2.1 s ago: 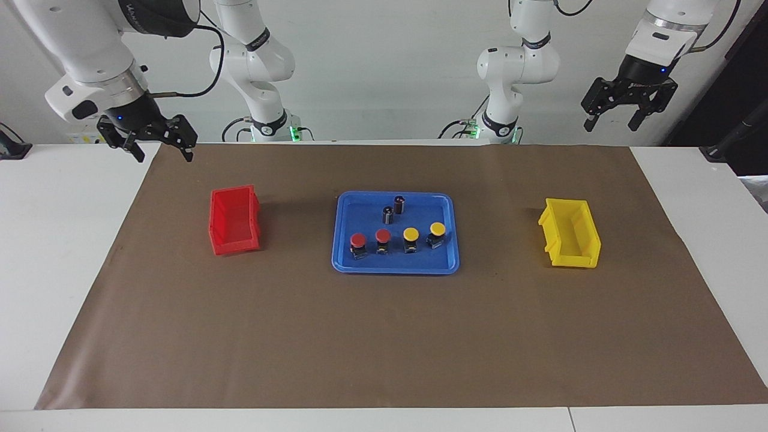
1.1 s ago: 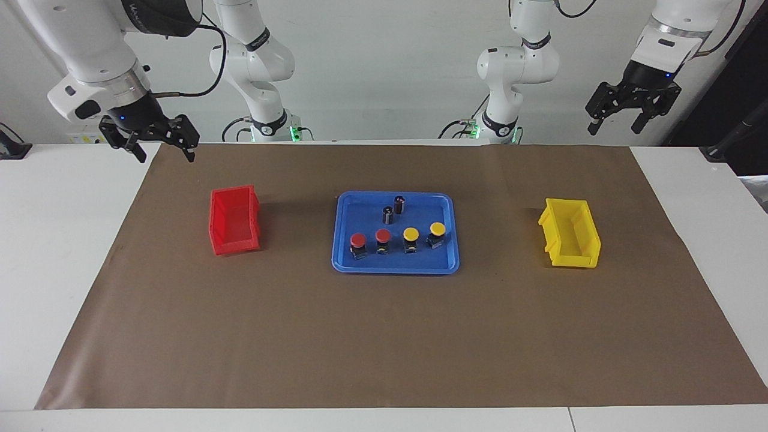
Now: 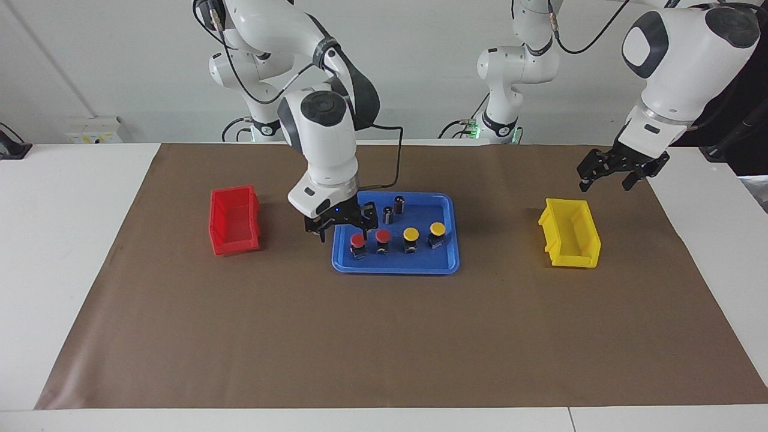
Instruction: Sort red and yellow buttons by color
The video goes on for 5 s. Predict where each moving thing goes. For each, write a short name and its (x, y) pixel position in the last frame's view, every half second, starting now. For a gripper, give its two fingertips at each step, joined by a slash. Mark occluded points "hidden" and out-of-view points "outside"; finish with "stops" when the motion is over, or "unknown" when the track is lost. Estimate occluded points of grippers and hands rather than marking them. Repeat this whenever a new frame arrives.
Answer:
red push button: (358, 245) (358, 245) (358, 245) (358, 245) (348, 242) (308, 230) (243, 210) (227, 207) (233, 209) stops
yellow push button: (437, 234) (437, 234) (437, 234) (437, 234) (437, 234) (437, 234) (437, 234) (437, 234) (437, 234) (437, 234) (465, 223)
robot's left gripper: (586, 189)/(626, 187) (548, 211)/(585, 207) (455, 223)/(490, 218) (429, 224)/(461, 219) (432, 228)/(459, 224) (430, 233)/(455, 229) (430, 233)/(452, 229) (423, 233)/(444, 229) (424, 234)/(444, 230) (429, 236)/(445, 233) (443, 236)/(457, 233)
robot's right gripper: (324, 240)/(363, 238) (338, 244)/(372, 241) (343, 248)/(372, 245) (346, 247)/(367, 246) (350, 247)/(365, 246) (262, 223)/(279, 221) (215, 202)/(231, 200) (218, 209)/(233, 207) (227, 210)/(241, 209) stops

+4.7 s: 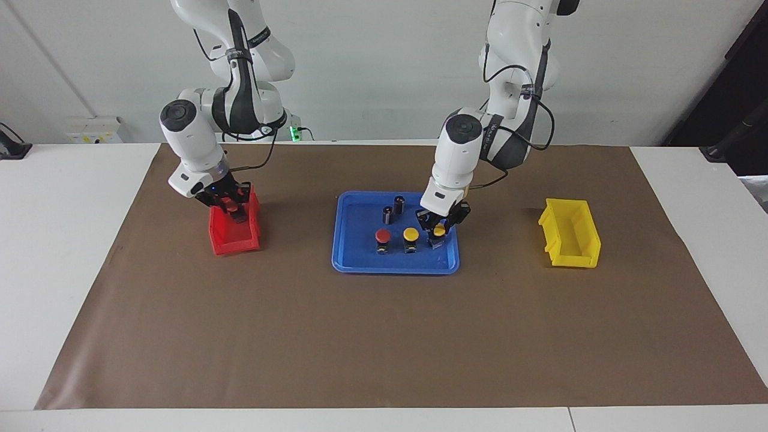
red push button: (383, 241) (385, 241) (386, 241) (386, 241) (386, 241) (386, 241) (386, 241) (385, 241) (299, 223) (259, 220) (228, 220)
yellow push button: (437, 235) (480, 216) (548, 201) (586, 211) (583, 219) (575, 220) stops
robot's left gripper: (431, 236)/(444, 233) (461, 226)/(475, 222) (558, 192)/(574, 189) (591, 209)/(607, 208) (581, 217)/(595, 216) (573, 218)/(586, 217) (567, 219)/(581, 219) stops
robot's right gripper: (227, 211)/(241, 209) (219, 208)/(241, 205) (214, 199)/(240, 196) (345, 226)/(373, 225) (377, 260)/(401, 258) (376, 250)/(399, 248) (376, 245)/(398, 244) (379, 245)/(392, 244) (293, 225)/(308, 224) (222, 216)/(236, 215) (223, 223)/(236, 222)

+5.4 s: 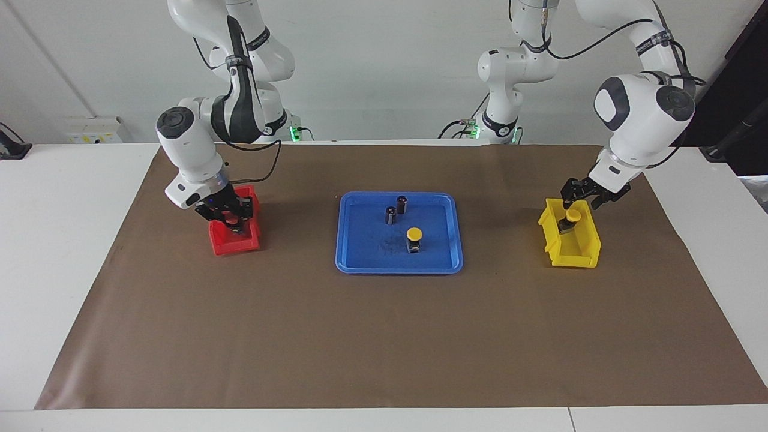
yellow push button: (414, 240) (414, 240) (414, 240) (414, 240) (414, 240) (417, 239) (422, 238) (492, 241) (561, 246) (589, 241) (581, 241)
robot's left gripper: (567, 207)/(593, 207) (480, 203)/(512, 198) (409, 215)/(441, 208) (401, 236)/(431, 229) (403, 239)/(427, 233) (408, 240)/(421, 236) (415, 237)/(428, 233) (486, 239)/(500, 235) (562, 242)/(576, 239) (589, 237)/(603, 235) (578, 236)/(591, 234)
robot's right gripper: (229, 226)/(242, 225) (230, 227)/(243, 225) (226, 226)/(246, 224) (221, 224)/(244, 221) (196, 203)/(234, 199) (165, 158)/(209, 154) (141, 159)/(185, 158) (142, 162)/(185, 161) (142, 158)/(186, 157) stops

